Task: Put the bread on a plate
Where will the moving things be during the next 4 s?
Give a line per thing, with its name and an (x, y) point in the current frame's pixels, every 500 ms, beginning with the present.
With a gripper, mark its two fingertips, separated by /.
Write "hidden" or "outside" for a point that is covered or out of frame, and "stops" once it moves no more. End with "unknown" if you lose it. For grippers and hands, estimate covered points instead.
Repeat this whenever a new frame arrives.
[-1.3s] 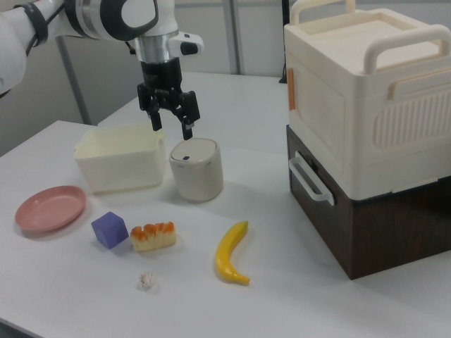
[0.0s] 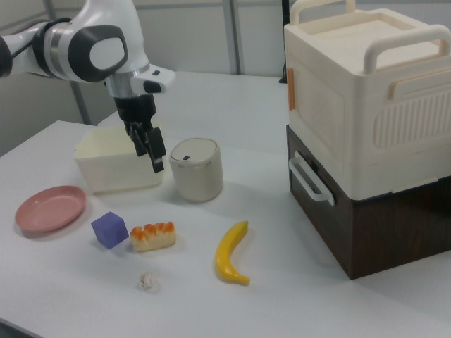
bread: (153, 237) (153, 237) (153, 237) (132, 218) (109, 198) (86, 178) (76, 188) (67, 203) (66, 206)
robot gripper: (142, 155)/(159, 171) (149, 185)/(164, 203) (156, 215)/(169, 235) (135, 201)/(147, 219) (112, 183)/(123, 199) (89, 165)/(99, 178) (74, 168)/(86, 181) (60, 173)/(75, 186) (63, 171)/(79, 182)

